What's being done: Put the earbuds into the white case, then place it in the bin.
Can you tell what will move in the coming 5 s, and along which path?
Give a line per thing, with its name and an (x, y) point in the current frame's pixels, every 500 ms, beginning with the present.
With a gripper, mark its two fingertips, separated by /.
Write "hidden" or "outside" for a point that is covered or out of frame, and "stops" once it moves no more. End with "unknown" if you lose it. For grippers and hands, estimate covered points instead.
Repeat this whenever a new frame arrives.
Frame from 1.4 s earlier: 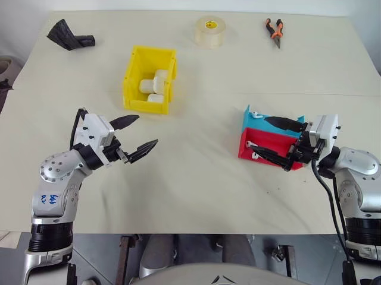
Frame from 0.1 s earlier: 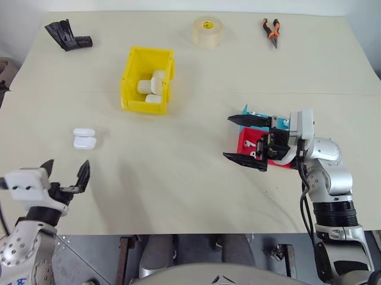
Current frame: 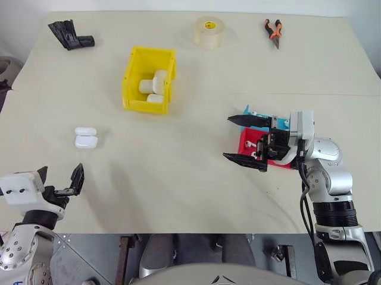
white earbud case: (85, 139) (85, 139) (85, 139) (86, 139) (92, 139) (157, 140) (230, 140) (230, 142) (230, 145) (230, 141) (229, 141)
left gripper: (47, 166)/(81, 163) (57, 158)/(89, 157) (68, 149)/(97, 151) (76, 144)/(102, 148) (82, 144)/(106, 147) (149, 136)/(168, 151) (224, 127)/(239, 157) (225, 129)/(239, 160) (226, 131)/(239, 164) (225, 128)/(238, 160) (225, 128)/(238, 160)
right gripper: (227, 118)/(223, 154) (230, 121)/(225, 156) (233, 123)/(227, 158) (235, 125)/(229, 159) (236, 127)/(229, 160) (282, 136)/(268, 167) (332, 150)/(311, 177) (296, 146)/(281, 173) (260, 142)/(250, 169) (257, 147)/(251, 164) (255, 152)/(252, 161)

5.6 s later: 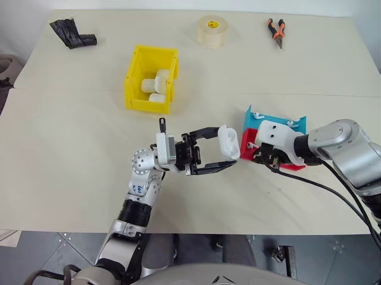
white earbud case: (229, 143) (227, 141) (228, 138) (231, 135) (234, 132) (236, 130) (236, 131) (237, 132) (234, 129) stops
white earbud: (259, 156) (267, 137) (269, 118) (258, 114) (248, 110) (244, 111) (245, 118) (247, 119) (245, 117) (242, 115) (239, 117)
left gripper: (224, 129)/(237, 161) (222, 129)/(235, 160) (223, 128)/(236, 159) (226, 125)/(239, 156) (229, 123)/(242, 154) (230, 121)/(243, 153) (231, 123)/(243, 154) (232, 123)/(244, 153) (229, 120)/(242, 150) stops
right gripper: (254, 153)/(252, 160) (264, 132)/(260, 140) (267, 111)/(263, 120) (256, 107)/(252, 114) (245, 102)/(242, 108) (242, 102)/(239, 108) (243, 109)/(239, 116) (246, 110)/(242, 117) (248, 103)/(244, 111) (242, 103)/(239, 110) (239, 107)/(236, 114)

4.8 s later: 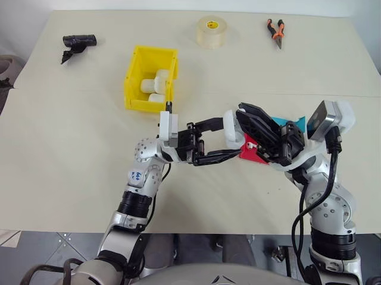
white earbud case: (234, 129) (233, 128) (226, 133) (218, 138) (216, 143) (217, 144) (216, 141) (216, 141) stops
white earbud: (240, 115) (238, 120) (231, 126) (222, 132) (219, 137) (220, 137) (218, 135) (218, 134) stops
white earbud: hidden hidden hidden (258, 115) (258, 115) (255, 115) (249, 115) stops
left gripper: (229, 121)/(242, 151) (228, 121)/(241, 149) (222, 124)/(234, 153) (214, 128)/(225, 159) (212, 132)/(224, 163) (212, 134)/(225, 164) (211, 132)/(225, 161) (211, 131)/(225, 160) stops
right gripper: (239, 105)/(236, 112) (240, 111)/(237, 118) (262, 121)/(256, 137) (290, 133)/(279, 158) (288, 119)/(277, 146) (273, 99)/(266, 124) (261, 102)/(258, 125) (245, 109)/(243, 127) (240, 111)/(240, 125) (242, 110)/(242, 123) (243, 112)/(244, 121)

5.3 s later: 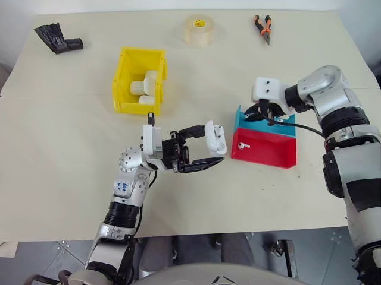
white earbud case: (215, 138) (217, 136) (219, 128) (223, 127) (225, 126) (224, 126) (215, 127) (208, 147) (213, 151) (183, 119) (146, 78)
white earbud: (218, 132) (219, 129) (221, 122) (225, 121) (228, 120) (227, 119) (220, 118) hidden hidden hidden hidden
white earbud: (248, 116) (266, 96) (259, 101) (242, 116) (232, 125) (229, 129) (221, 130) hidden hidden hidden hidden
left gripper: (211, 129)/(224, 158) (212, 127)/(226, 156) (214, 121)/(228, 148) (218, 119)/(231, 147) (220, 119)/(233, 147) (219, 119)/(232, 146) (210, 120)/(222, 146) (206, 138)/(210, 162) (211, 140)/(214, 164) (176, 111)/(190, 130) (135, 74)/(159, 82)
right gripper: (244, 113)/(245, 120) (263, 91)/(261, 98) (258, 92)/(258, 98) (242, 107)/(242, 112) (233, 116)/(233, 121) (235, 120)/(235, 128) (242, 124)/(241, 136) (224, 142)/(223, 145) (226, 143)/(224, 147) (260, 118)/(251, 133) (277, 97)/(257, 124)

